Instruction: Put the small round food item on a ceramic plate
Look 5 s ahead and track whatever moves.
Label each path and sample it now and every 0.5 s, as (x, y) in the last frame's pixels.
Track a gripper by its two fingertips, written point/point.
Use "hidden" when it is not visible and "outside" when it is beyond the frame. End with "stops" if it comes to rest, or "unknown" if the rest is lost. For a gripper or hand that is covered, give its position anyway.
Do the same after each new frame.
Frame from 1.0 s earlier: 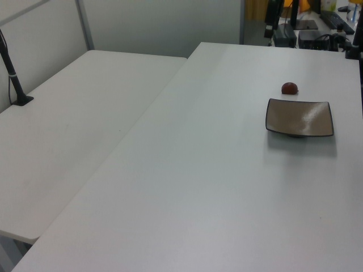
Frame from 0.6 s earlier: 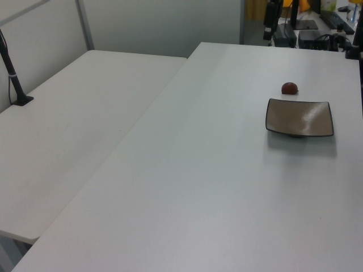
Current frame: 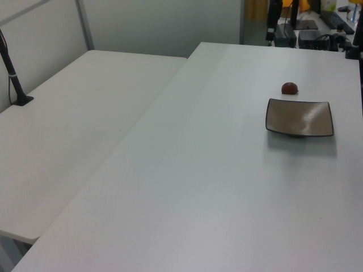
gripper: (272, 32)/(270, 41) (270, 32)/(278, 41) (270, 32)/(279, 41) (273, 32)/(278, 40) (272, 39)/(275, 48) (276, 55)/(278, 65) (280, 69)/(282, 79) (284, 82)/(285, 93) (287, 85)/(288, 96) (288, 90)/(288, 96) (291, 91)/(291, 92)

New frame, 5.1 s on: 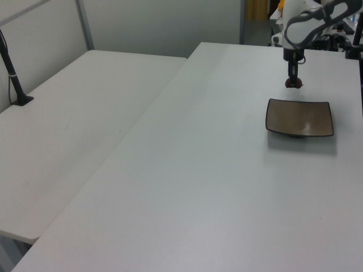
small round reddish-brown food item: (294, 83) (299, 64) (306, 59) (302, 77) (300, 98) (297, 112) (297, 118) stops
gripper: (292, 87)/(292, 89) (298, 67)/(298, 68) (305, 64)/(305, 66) (302, 82)/(302, 83) (299, 103)/(299, 105) (295, 117)/(294, 120) (295, 121)/(295, 124) (292, 111)/(292, 123) (277, 68)/(271, 81) (280, 34)/(273, 43) (276, 31)/(270, 40)

